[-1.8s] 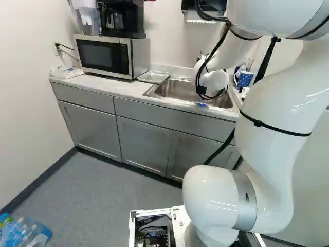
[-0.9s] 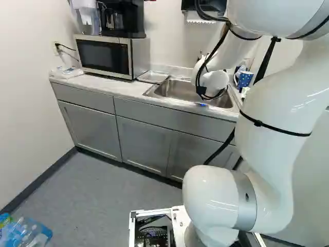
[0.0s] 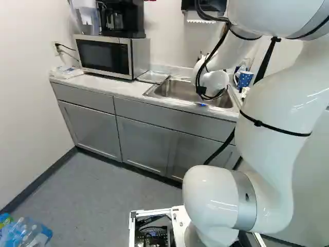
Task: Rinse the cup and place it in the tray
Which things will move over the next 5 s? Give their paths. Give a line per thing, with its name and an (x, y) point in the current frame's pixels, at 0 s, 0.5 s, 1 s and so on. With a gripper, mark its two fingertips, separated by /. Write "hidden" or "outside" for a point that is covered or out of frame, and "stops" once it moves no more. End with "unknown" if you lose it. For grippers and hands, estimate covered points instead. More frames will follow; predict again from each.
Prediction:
robot gripper: (198, 75)/(209, 77) (198, 75)/(209, 77) (198, 75)/(209, 77) (198, 75)/(209, 77) (198, 75)/(209, 77) (195, 74)/(205, 76) (191, 74)/(201, 75) (186, 73)/(197, 74) (181, 68)/(191, 70) (177, 63)/(187, 64) (176, 61)/(186, 64)

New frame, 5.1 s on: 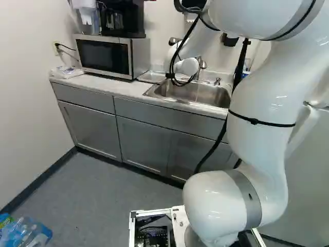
robot gripper: (176, 61)/(186, 64) (177, 59)/(185, 65) (179, 58)/(183, 67) (181, 57)/(181, 67) (183, 57)/(179, 67) (184, 59)/(178, 66) (186, 60)/(176, 64) (186, 61)/(176, 63) (186, 63)/(176, 62) (186, 63)/(176, 62) (186, 60)/(176, 64)

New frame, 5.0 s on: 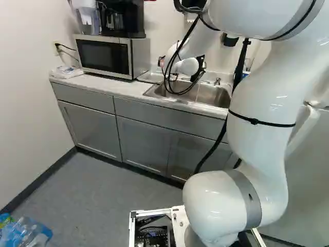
robot gripper: (186, 60)/(176, 64) (184, 58)/(178, 66) (183, 58)/(179, 67) (181, 57)/(181, 67) (179, 58)/(183, 67) (177, 59)/(185, 66) (176, 61)/(185, 64) (174, 61)/(184, 64) (169, 61)/(179, 63) (164, 61)/(174, 62) (159, 61)/(169, 63)

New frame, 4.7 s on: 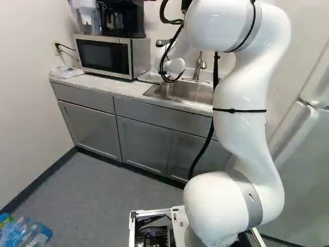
robot gripper: (162, 61)/(173, 62) (157, 62)/(166, 64) (151, 67)/(161, 68) (150, 68)/(160, 69) (150, 68)/(160, 69) (149, 68)/(161, 69) (148, 66)/(163, 67) (148, 61)/(163, 63) (148, 57)/(163, 58) (148, 53)/(163, 54) (149, 50)/(164, 51)

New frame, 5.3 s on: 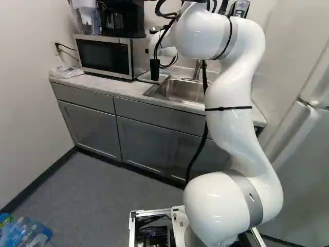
robot gripper: (150, 48)/(165, 50) (152, 46)/(168, 47) (156, 41)/(172, 43) (160, 37)/(175, 39) (164, 35)/(179, 37) (169, 36)/(185, 37) (176, 37)/(191, 38) (180, 38)/(196, 39) (184, 39)/(199, 40) (186, 41)/(200, 43) (186, 44)/(200, 45)

